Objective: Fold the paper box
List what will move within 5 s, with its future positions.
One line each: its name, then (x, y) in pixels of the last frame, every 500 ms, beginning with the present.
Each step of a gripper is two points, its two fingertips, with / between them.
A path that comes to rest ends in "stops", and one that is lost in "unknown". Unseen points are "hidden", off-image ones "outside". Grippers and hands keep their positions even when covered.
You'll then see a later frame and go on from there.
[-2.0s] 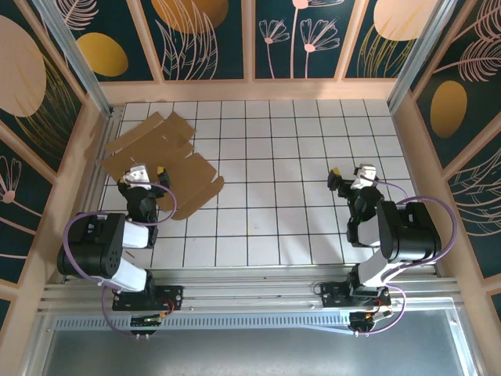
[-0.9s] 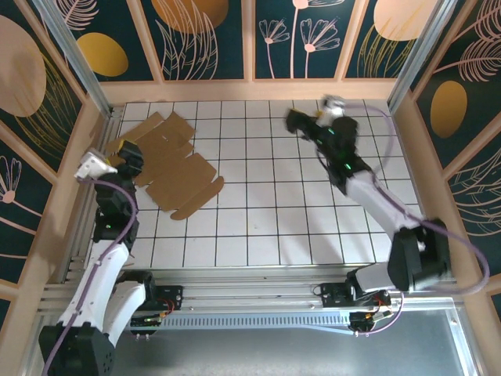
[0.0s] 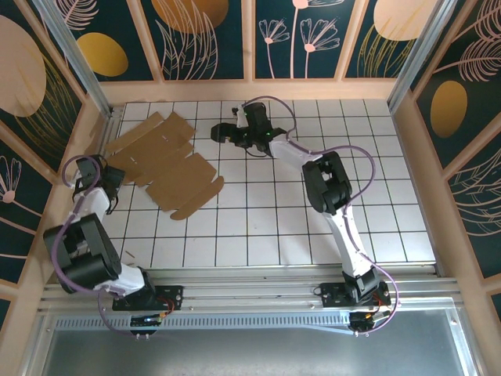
brown cardboard box blank: (163, 163) (163, 163) (175, 158) (209, 161) (253, 180) (253, 178) (254, 182) (254, 176) (252, 185) (249, 182) (247, 171)
robot's left gripper: (105, 199)/(114, 176) (112, 183)/(120, 167) (119, 169)/(123, 163) (166, 146)/(166, 146) (214, 149)/(214, 149) (214, 147)/(215, 147) (209, 150)/(215, 148) (211, 142)/(220, 139) (242, 195)/(248, 193) (248, 195)/(255, 192) (245, 192)/(250, 190)
robot's right gripper: (212, 135)/(228, 139) (219, 131)/(233, 133) (229, 128)/(242, 133) (254, 123)/(269, 129) (302, 145)/(321, 154) (298, 157)/(312, 164) (293, 154)/(295, 155) (294, 141)/(295, 141) (291, 155)/(291, 155) (292, 144)/(293, 144) (290, 151)/(290, 151)

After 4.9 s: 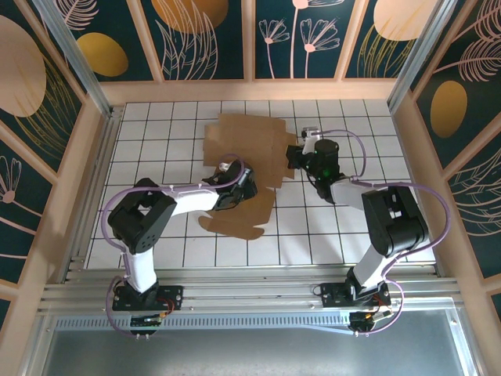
brown cardboard box blank: (246, 171) (250, 174) (255, 172) (255, 171) (254, 168) (252, 162) (250, 157) (236, 164) (227, 170) (223, 174) (222, 174)
robot's left gripper: (246, 190)/(252, 188) (248, 188)/(251, 188) (250, 185)/(252, 186) (250, 184)/(252, 184) (249, 181)/(251, 181) (240, 174)/(245, 174) (216, 173)/(232, 171) (209, 189)/(221, 185) (213, 155)/(222, 148) (229, 146)/(232, 135) (236, 139)/(237, 138)
robot's right gripper: (289, 146)/(289, 146) (288, 164)/(300, 162) (299, 114)/(320, 112) (290, 133)/(305, 134) (291, 139)/(294, 140) (282, 132)/(282, 131) (283, 126)/(284, 126) (276, 143)/(276, 143) (265, 152)/(266, 151) (260, 147)/(261, 146) (259, 151)/(261, 148)

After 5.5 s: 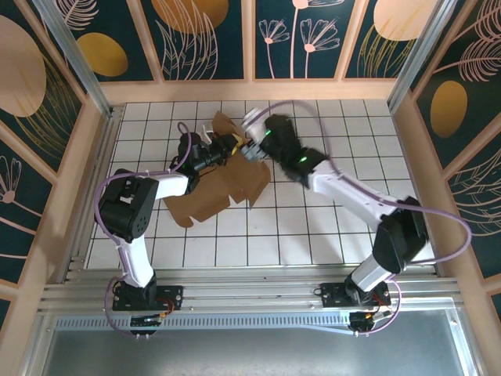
brown cardboard box blank: (221, 174) (220, 175) (220, 177) (219, 179) (211, 185) (211, 185) (213, 183) stops
robot's left gripper: (240, 139)/(240, 139) (245, 135)/(245, 135) (236, 148)/(236, 148) (217, 150)/(225, 146) (171, 201)/(180, 197) (173, 199)/(177, 197) (183, 193)/(186, 192) (201, 190)/(202, 189) (213, 191)/(214, 190) (208, 185)/(214, 181) (203, 155)/(212, 150)
robot's right gripper: (243, 143)/(265, 123) (261, 131)/(276, 135) (247, 153)/(258, 156) (249, 156)/(259, 157) (247, 158)/(257, 159) (270, 163)/(277, 164) (259, 170)/(265, 170) (246, 156)/(250, 157) (240, 162)/(247, 164) stops

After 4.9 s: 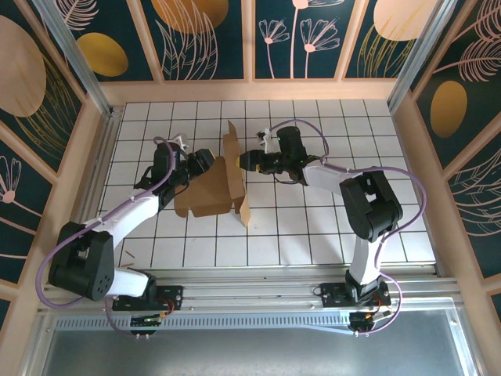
brown cardboard box blank: (215, 180) (216, 180) (216, 180) (217, 180) (217, 180) (217, 180) (217, 180) (218, 179) (221, 176) (235, 170) (246, 169)
robot's left gripper: (203, 160)/(211, 155) (211, 121)/(224, 120) (229, 126)/(240, 132) (233, 138)/(244, 146) (236, 143)/(243, 148) (237, 145)/(242, 147) (206, 125)/(220, 129) (182, 153)/(195, 149) (198, 196)/(206, 191) (228, 196)/(234, 191) (253, 202)/(258, 195)
robot's right gripper: (237, 163)/(246, 165) (239, 162)/(248, 164) (242, 161)/(250, 164) (242, 162)/(251, 165) (242, 162)/(251, 164) (243, 161)/(251, 163) (243, 161)/(251, 163) (243, 158)/(253, 160) (245, 152)/(255, 153) (245, 146)/(255, 146) (250, 140)/(261, 138)

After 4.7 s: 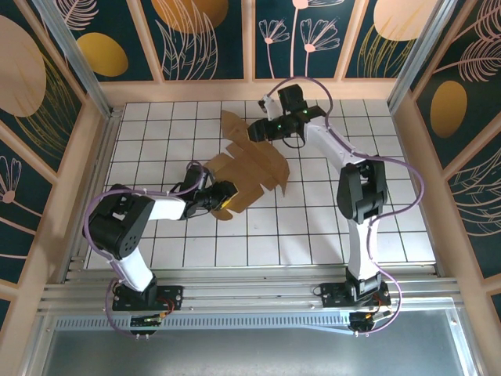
brown cardboard box blank: (243, 167) (248, 170) (248, 172) (248, 172) (247, 171) (248, 170) (253, 169) (257, 169) (260, 168) stops
robot's left gripper: (230, 198)/(237, 192) (263, 200)/(270, 192) (207, 141)/(221, 138) (215, 152)/(227, 153) (224, 148)/(235, 148) (231, 150)/(240, 150) (238, 153)/(239, 153) (242, 155)/(242, 155) (243, 151)/(243, 151) (244, 147)/(247, 149) (255, 152)/(263, 158)
robot's right gripper: (249, 136)/(260, 135) (250, 142)/(261, 140) (251, 144)/(261, 141) (251, 144)/(260, 141) (251, 144)/(260, 141) (251, 144)/(260, 141) (251, 144)/(261, 141) (255, 145)/(265, 144) (258, 143)/(268, 143) (263, 142)/(272, 142) (264, 143)/(274, 143)

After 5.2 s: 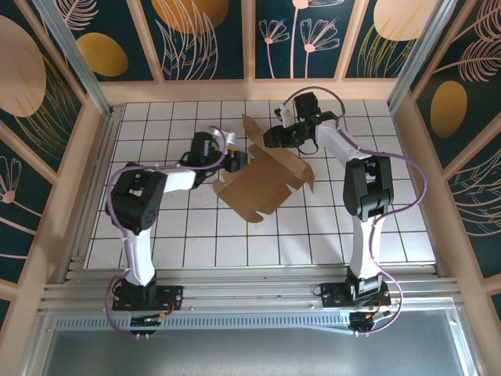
robot's left gripper: (240, 152)/(249, 156) (229, 130)/(229, 130) (244, 142)/(244, 142) (248, 146)/(248, 146) (242, 145)/(242, 145) (249, 147)/(249, 147) (262, 147)/(262, 147) (269, 160)/(269, 160) (259, 158)/(261, 157) (230, 163)/(232, 163) (236, 189)/(236, 189)
robot's right gripper: (264, 143)/(274, 143) (264, 143)/(274, 143) (264, 143)/(274, 143) (264, 143)/(274, 143) (264, 145)/(274, 145) (264, 145)/(274, 145) (264, 145)/(274, 145) (266, 145)/(276, 145) (268, 145)/(277, 145) (267, 143)/(279, 144) (274, 144)/(288, 146)

